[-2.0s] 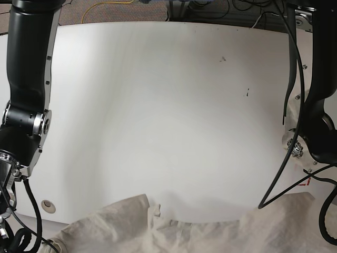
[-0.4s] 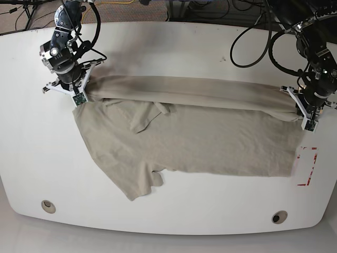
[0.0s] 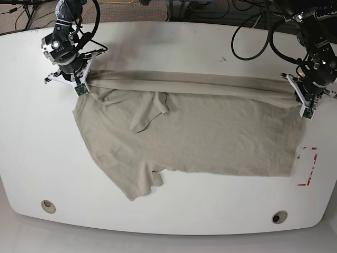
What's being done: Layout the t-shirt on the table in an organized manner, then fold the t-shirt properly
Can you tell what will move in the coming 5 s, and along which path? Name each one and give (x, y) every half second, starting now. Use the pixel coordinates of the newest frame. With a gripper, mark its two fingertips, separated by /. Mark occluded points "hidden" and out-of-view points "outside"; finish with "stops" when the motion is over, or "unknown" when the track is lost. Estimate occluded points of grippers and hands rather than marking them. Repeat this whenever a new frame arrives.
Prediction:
beige t-shirt: (189, 126) (189, 120) (189, 118) (189, 118) (189, 118) (189, 118) (189, 118) (189, 118) (189, 118) (190, 118) (197, 114)
robot's left gripper: (300, 103)/(299, 102) (299, 87)/(298, 87) (312, 88)/(294, 81) (330, 95)/(312, 89) outside/(331, 108) outside/(323, 100) (320, 87)/(303, 87) (313, 78)/(296, 74) (311, 75)/(294, 70) (304, 72)/(296, 69) (320, 84)/(317, 83)
robot's right gripper: (82, 83)/(82, 83) (85, 74)/(84, 74) (93, 63)/(75, 71) (93, 67)/(75, 75) (90, 90)/(71, 96) (101, 90)/(83, 95) (119, 87)/(101, 94) stops

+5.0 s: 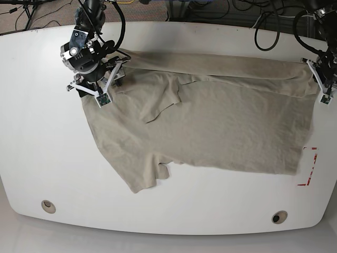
beige t-shirt: (197, 114) (197, 114) (197, 114) (197, 114) (197, 114) (197, 114) (196, 114) (195, 113) (189, 110) (186, 109) (187, 109)
robot's left gripper: (320, 84)/(317, 83) (323, 86)/(319, 84) (335, 105)/(331, 104) (330, 97)/(319, 93) (312, 87)/(300, 83) (314, 85)/(302, 82) (315, 83)/(303, 79) (323, 87)/(311, 84) (324, 84)/(312, 82) (311, 81)/(298, 79) (303, 83)/(291, 80)
robot's right gripper: (118, 87)/(100, 94) (118, 88)/(100, 95) (118, 89)/(100, 97) (119, 89)/(101, 97) (130, 77)/(113, 85) (105, 70)/(87, 76) (98, 61)/(81, 65) (96, 60)/(90, 61) (82, 62)/(79, 63) stops

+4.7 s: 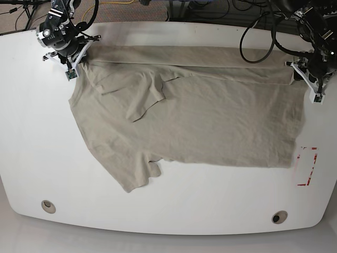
beige t-shirt: (186, 109) (187, 109) (188, 109) (188, 110) (187, 110) (187, 110) (187, 110) (190, 107) (193, 104) stops
robot's left gripper: (308, 82)/(296, 80) (299, 82)/(287, 78) (317, 87)/(307, 84) (331, 117)/(320, 113) outside/(330, 122) (313, 103)/(301, 98) (301, 81)/(290, 77) (303, 81)/(292, 76) (304, 67)/(293, 62) (302, 65)/(291, 60) (303, 68)/(292, 62)
robot's right gripper: (83, 62)/(80, 62) (83, 62)/(80, 62) (83, 62)/(81, 62) (84, 62)/(81, 62) (83, 62)/(81, 63) (83, 63)/(80, 63) (82, 63)/(79, 64) (73, 62)/(70, 63) (68, 63)/(65, 63) (84, 87)/(67, 91) (117, 101)/(98, 108)

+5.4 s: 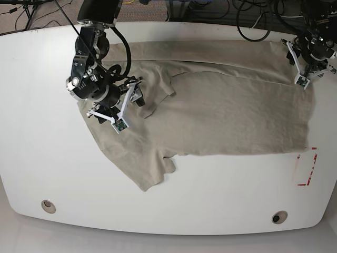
robot's left gripper: (304, 71)/(292, 65) (311, 71)/(299, 65) (310, 71)/(299, 65) (310, 71)/(298, 65) (304, 71)/(292, 64) (304, 71)/(293, 64) (304, 71)/(293, 64) (311, 77)/(299, 72) (323, 89)/(311, 86) (324, 88)/(312, 85) (331, 85)/(315, 81)
robot's right gripper: (140, 106)/(122, 116) (150, 110)/(133, 118) (152, 110)/(145, 114) (146, 116)/(145, 117) (140, 125)/(139, 126) (141, 132)/(140, 132) (139, 135)/(133, 138) (116, 115)/(87, 125) (88, 78)/(60, 81) (90, 65)/(69, 67) (85, 66)/(80, 67)

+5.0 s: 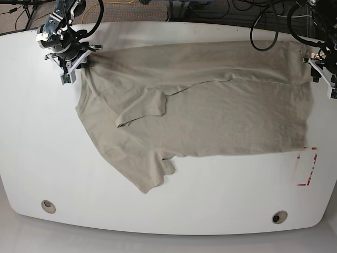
beige t-shirt: (192, 104) (191, 104) (191, 104) (188, 99) (184, 93) (181, 90) stops
robot's left gripper: (331, 85)/(316, 82) (326, 73)/(308, 69) (312, 63)/(295, 59) (298, 65)/(296, 65) (298, 53)/(295, 52) (296, 55)/(293, 53) (303, 62)/(289, 55) (318, 77)/(303, 69) (327, 120)/(311, 113) (322, 151)/(307, 146) (311, 149)/(297, 145)
robot's right gripper: (85, 66)/(80, 67) (84, 66)/(81, 67) (84, 66)/(81, 67) (83, 66)/(80, 66) (78, 53)/(75, 54) (70, 49)/(67, 49) (74, 49)/(61, 51) (72, 63)/(54, 65) (82, 110)/(63, 113) (88, 145)/(70, 146) (99, 144)/(84, 144)

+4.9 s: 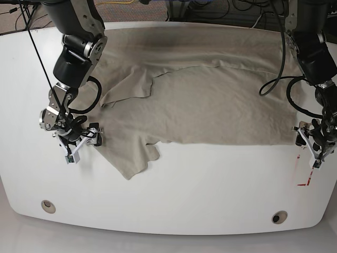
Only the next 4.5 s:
beige t-shirt: (180, 91) (180, 91) (180, 91) (180, 91) (180, 91) (180, 91) (180, 92) (180, 93) (181, 85) (181, 77)
robot's left gripper: (312, 150)/(298, 146) (310, 149)/(296, 145) (301, 152)/(288, 148) (293, 145)/(280, 143) (289, 144)/(276, 142) (276, 144)/(275, 144) (277, 149)/(276, 149) (285, 153)/(283, 153) (297, 146)/(296, 145) (298, 119)/(297, 119)
robot's right gripper: (98, 146)/(82, 146) (105, 144)/(90, 145) (99, 144)/(96, 144) (100, 142)/(97, 142) (100, 141)/(97, 141) (101, 142)/(100, 142) (91, 146)/(91, 146) (80, 145)/(79, 145) (71, 132)/(70, 132) (59, 108)/(59, 108)

